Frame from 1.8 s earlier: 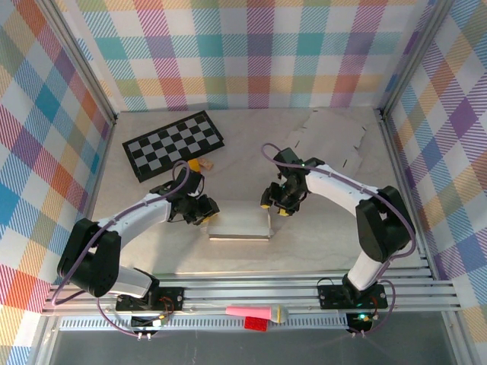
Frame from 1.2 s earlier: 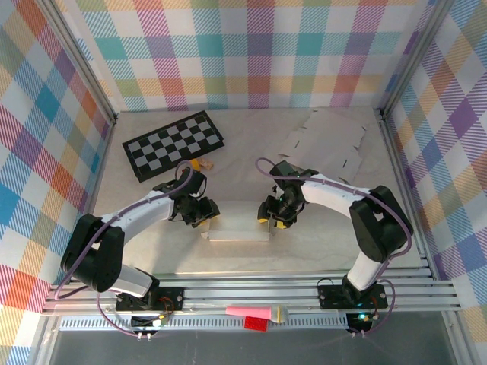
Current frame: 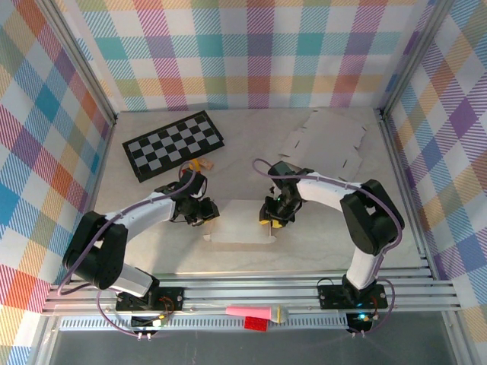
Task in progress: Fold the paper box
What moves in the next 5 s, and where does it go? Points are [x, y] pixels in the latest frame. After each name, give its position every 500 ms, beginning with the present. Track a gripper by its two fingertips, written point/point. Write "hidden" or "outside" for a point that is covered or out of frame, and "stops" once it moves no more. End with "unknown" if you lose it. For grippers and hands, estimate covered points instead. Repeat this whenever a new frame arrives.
white paper box: [240, 221] [243, 215] [243, 212] [243, 211] [244, 208] [244, 205] [243, 203] [241, 201] [239, 199] [239, 198] [248, 201]
robot's left gripper: [212, 219]/[217, 216] [215, 211]/[219, 209] [211, 215]/[217, 212] [214, 214]/[216, 213] [216, 213]/[216, 213] [217, 212]/[217, 212] [216, 212]/[216, 212] [212, 212]/[212, 212] [212, 211]/[212, 211] [204, 196]/[210, 195] [235, 205]/[241, 213]
robot's right gripper: [262, 223]/[270, 225] [265, 212]/[271, 214] [265, 212]/[271, 214] [265, 212]/[270, 214] [265, 208]/[278, 213] [263, 206]/[278, 213] [262, 194]/[277, 198] [256, 194]/[269, 199] [251, 189]/[258, 195] [253, 189]/[258, 195] [263, 192]/[266, 199]

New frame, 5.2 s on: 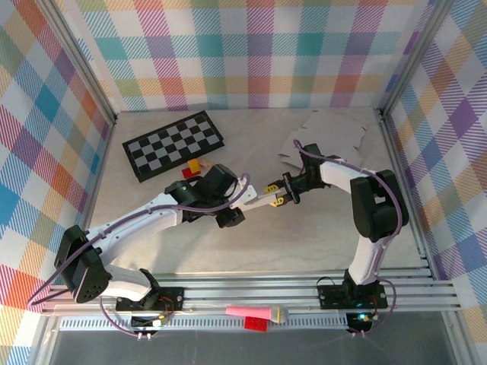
robot's left gripper: [236, 205]/[241, 216] [239, 204]/[243, 216] [239, 203]/[243, 218] [229, 192]/[238, 220] [235, 200]/[240, 224] [243, 204]/[246, 216] [247, 202]/[250, 212] stops
robot's right gripper: [265, 195]/[268, 202] [269, 199]/[271, 206] [270, 200]/[273, 207] [270, 204]/[273, 211] [270, 204]/[273, 211] [273, 206]/[276, 215] [284, 192]/[292, 210] [303, 186]/[311, 189] [288, 196]/[299, 193] [287, 195]/[296, 191] [287, 192]/[292, 190]

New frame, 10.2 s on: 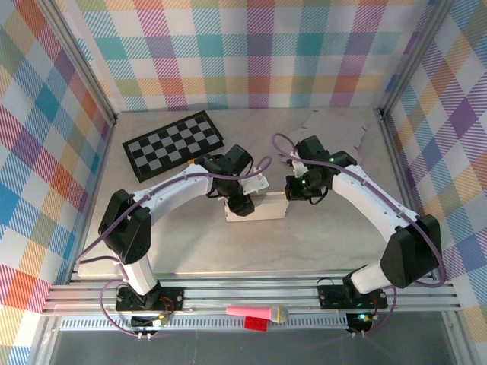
robot's left gripper: [245, 199]/[249, 210] [242, 192]/[250, 205] [243, 196]/[249, 205] [237, 183]/[250, 197] [205, 189]/[214, 192] [211, 195]/[219, 199] [213, 196]/[220, 200] [216, 198]/[219, 199] stops

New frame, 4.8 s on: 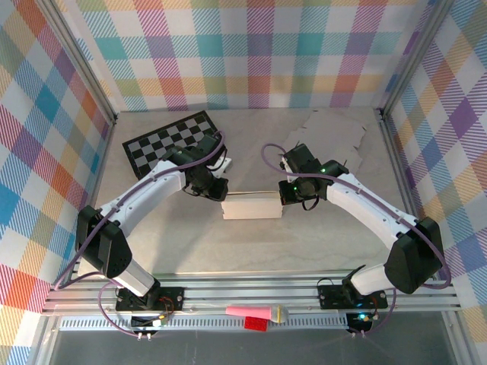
robot's left gripper: [219, 196]/[222, 197] [221, 195]/[221, 195] [222, 198]/[222, 198] [222, 200]/[222, 200] [223, 200]/[223, 200] [223, 201]/[223, 201] [223, 202]/[223, 202] stops
robot's right gripper: [284, 197]/[285, 197] [284, 197]/[285, 196] [284, 196]/[285, 196] [285, 195]/[285, 195] [284, 194]/[285, 194] [284, 194]/[285, 194] [284, 194]/[285, 194] [284, 194]/[285, 194] [284, 194]/[285, 194] [284, 198]/[287, 198] [279, 197]/[294, 204]

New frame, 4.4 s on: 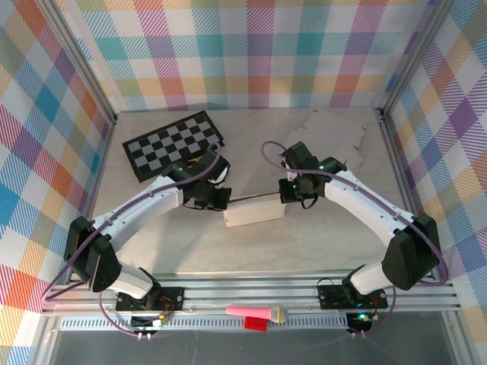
robot's right gripper: [285, 196]/[286, 196] [278, 199]/[291, 203] [282, 193]/[292, 210] [282, 191]/[286, 204] [283, 187]/[286, 200] stops

